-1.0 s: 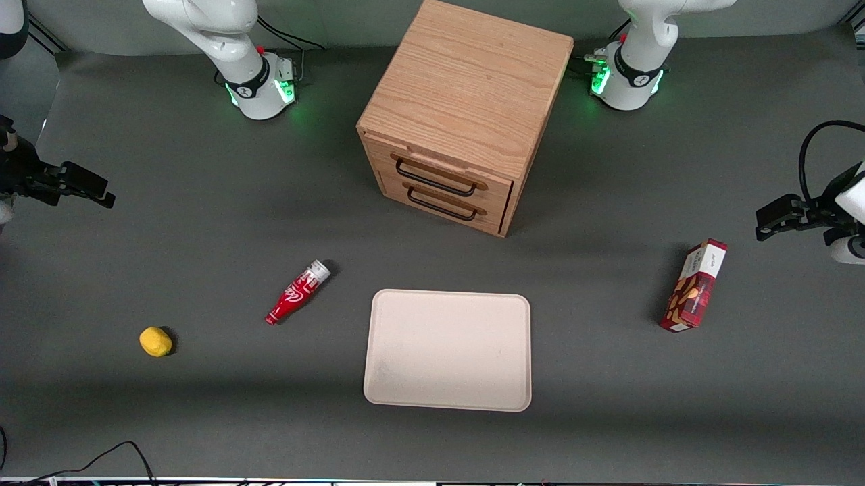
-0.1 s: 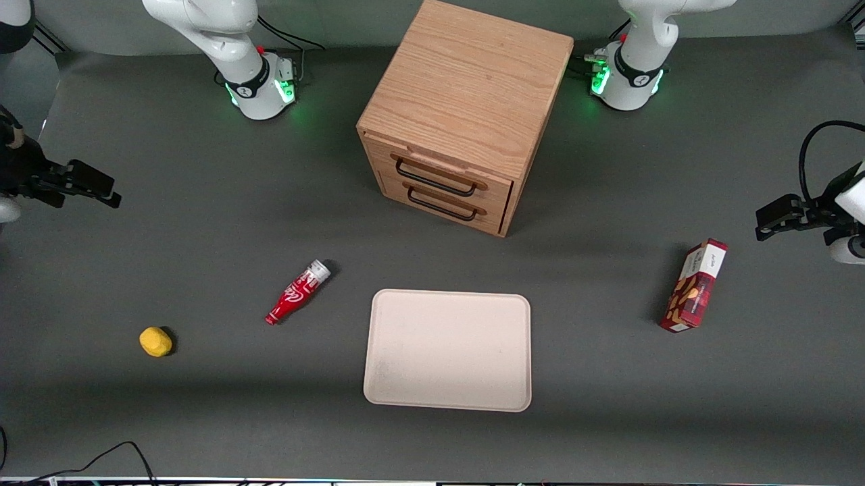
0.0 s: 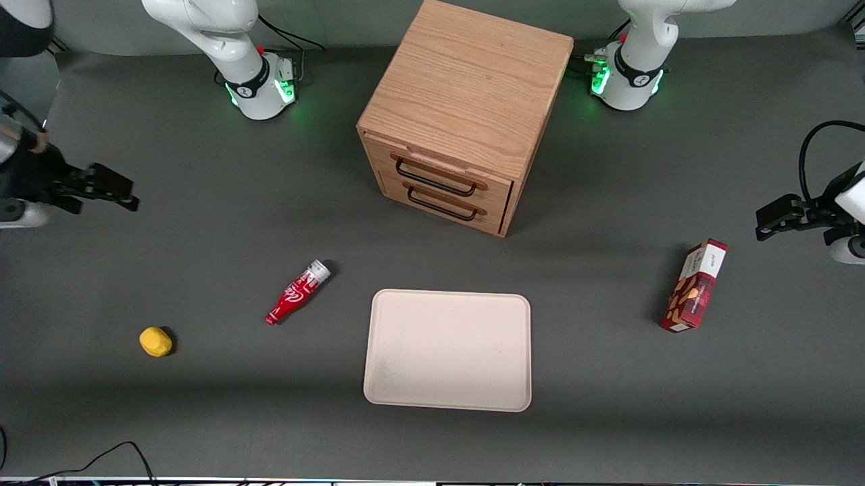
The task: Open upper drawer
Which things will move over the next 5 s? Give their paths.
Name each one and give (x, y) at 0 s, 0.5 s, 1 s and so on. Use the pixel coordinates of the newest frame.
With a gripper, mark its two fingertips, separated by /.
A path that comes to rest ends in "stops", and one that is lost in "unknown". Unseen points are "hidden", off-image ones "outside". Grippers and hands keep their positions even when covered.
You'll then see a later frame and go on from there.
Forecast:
wooden upper drawer with black handle: (456, 127) (456, 127) (456, 127) (456, 127) (456, 127) (456, 127) (456, 127) (455, 127) (446, 148) (436, 174) (427, 195)
gripper: (86, 210)/(139, 207) (227, 220)/(275, 197) (325, 201)/(365, 167) (399, 191)/(430, 155) (406, 206)/(435, 170) (416, 214)/(440, 178) (413, 216)/(436, 181) (416, 226)/(438, 190) (402, 248)/(422, 211) (387, 275)/(410, 238) (376, 299)/(400, 262)

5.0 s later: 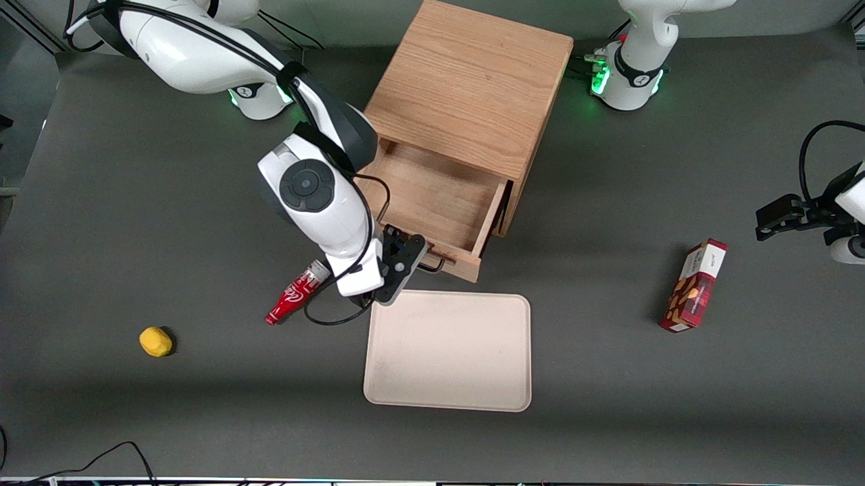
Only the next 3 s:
wooden upper drawer with black handle: (427, 194) (423, 205) (419, 215) (415, 224) stops
gripper: (377, 299)/(401, 261) (361, 320)/(387, 282) (357, 326)/(383, 288) (354, 328)/(381, 290) (350, 322)/(378, 283) (313, 305)/(350, 264) (194, 238)/(247, 217)

